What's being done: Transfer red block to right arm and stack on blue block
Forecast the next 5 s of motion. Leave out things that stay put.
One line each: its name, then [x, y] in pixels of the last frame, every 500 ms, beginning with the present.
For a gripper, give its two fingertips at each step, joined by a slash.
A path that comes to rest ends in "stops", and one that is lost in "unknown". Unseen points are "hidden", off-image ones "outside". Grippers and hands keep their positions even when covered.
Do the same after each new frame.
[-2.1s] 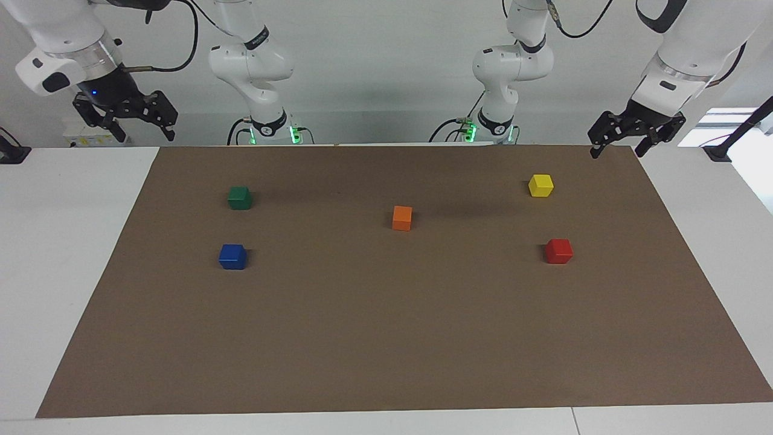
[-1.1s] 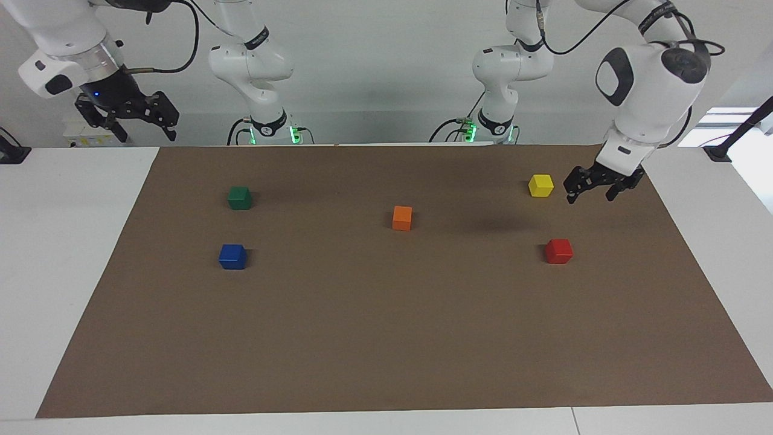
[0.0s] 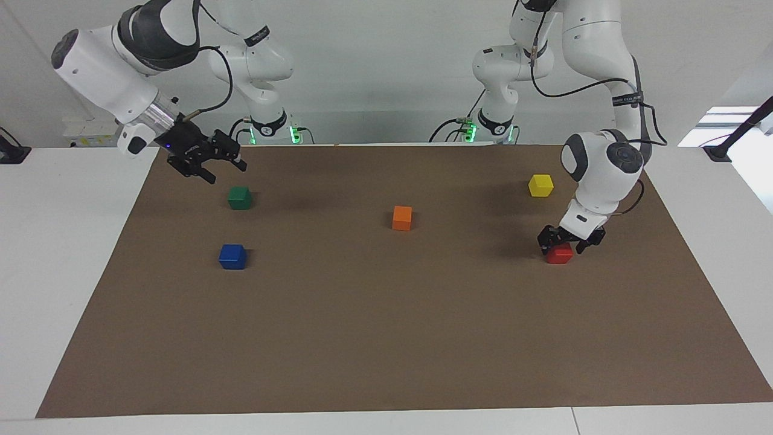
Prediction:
red block: [558, 251] [560, 244] [549, 204] [490, 149] [416, 127] [402, 133] [401, 127] [398, 123] stops
robot's left gripper: [546, 252]/[578, 250] [555, 248]/[573, 246] [552, 213]/[564, 203] [481, 147]/[486, 133] [419, 138]/[418, 120] [402, 146]/[399, 130] [400, 138]/[398, 123] [397, 134]/[395, 119] [395, 131]/[394, 116] [395, 131]/[394, 116] [415, 141]/[410, 112]
robot's right gripper: [215, 180]/[244, 168] [266, 188]/[281, 164] [319, 176]/[320, 146] [355, 152]/[339, 121] [392, 146]/[372, 118] [407, 124]/[379, 101] [405, 133]/[377, 112] [407, 132]/[378, 111] [407, 129]/[389, 115] stops

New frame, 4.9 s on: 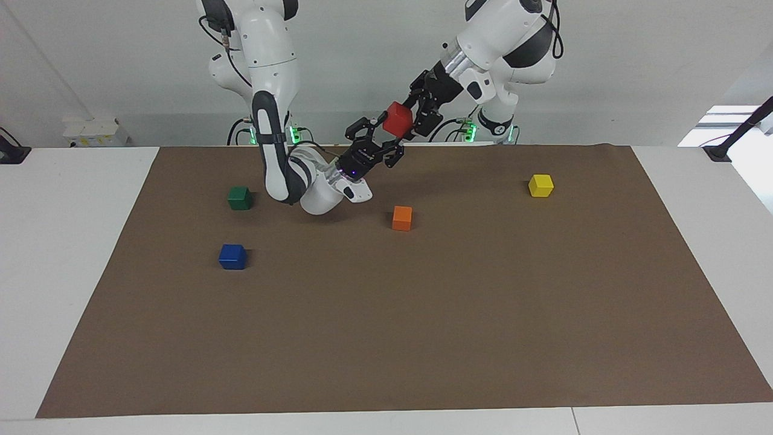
red block: [397, 120] [397, 120] [403, 133] [409, 139] [399, 166] [364, 192] [306, 200] [243, 211] [221, 226] [225, 238] [226, 245]
robot's left gripper: [408, 138]/[404, 112] [481, 157]/[474, 130] [550, 169]/[559, 150] [585, 157]/[612, 142] [581, 176]/[613, 161] [572, 175]/[607, 164] [575, 170]/[613, 162] [563, 163]/[603, 157] [558, 161]/[597, 156] stops
robot's right gripper: [406, 128]/[388, 113] [407, 128]/[388, 114] [410, 142]/[394, 125] [412, 150]/[405, 129] [396, 176]/[401, 157] [351, 201]/[369, 189] [294, 206]/[316, 201] [225, 210]/[249, 209] [208, 227]/[233, 224] [214, 239]/[237, 237] [213, 247]/[236, 245]

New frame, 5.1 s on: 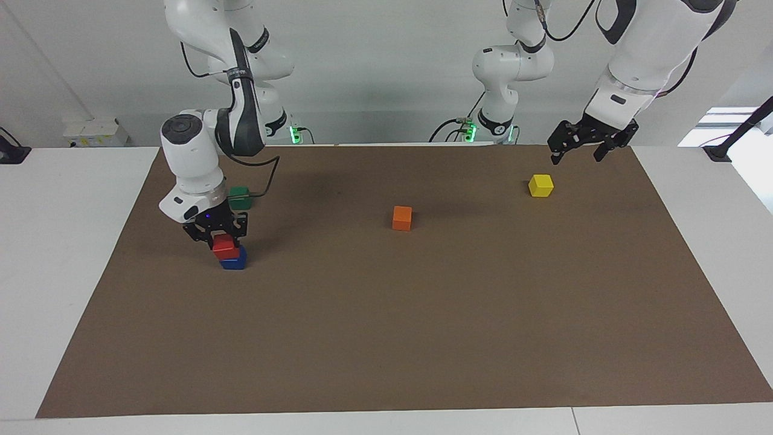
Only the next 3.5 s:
robot's right gripper: [213, 248]/[236, 245] [214, 247]/[237, 245] [197, 234]/[235, 231] [164, 186]/[209, 183] [141, 152]/[187, 148] [133, 150]/[180, 146] [138, 165]/[184, 161] [135, 165]/[182, 161]

